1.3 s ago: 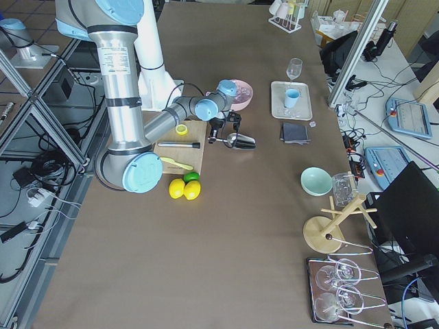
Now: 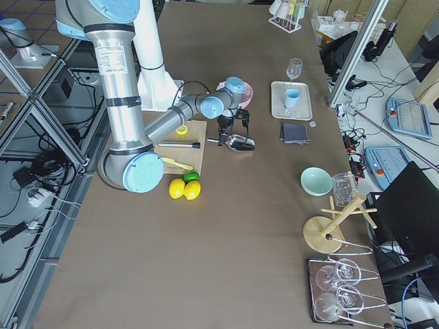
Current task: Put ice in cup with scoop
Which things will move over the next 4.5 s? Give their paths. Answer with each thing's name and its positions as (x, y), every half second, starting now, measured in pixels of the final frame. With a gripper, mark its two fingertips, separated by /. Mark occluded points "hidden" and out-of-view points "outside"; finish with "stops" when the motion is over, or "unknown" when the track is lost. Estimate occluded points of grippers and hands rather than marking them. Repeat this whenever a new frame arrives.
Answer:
robot's right gripper: (219, 132)/(220, 145) (233, 138)/(236, 152) (233, 170)/(237, 189) (226, 202)/(230, 225) (224, 209)/(227, 233) (224, 216)/(226, 240) stops

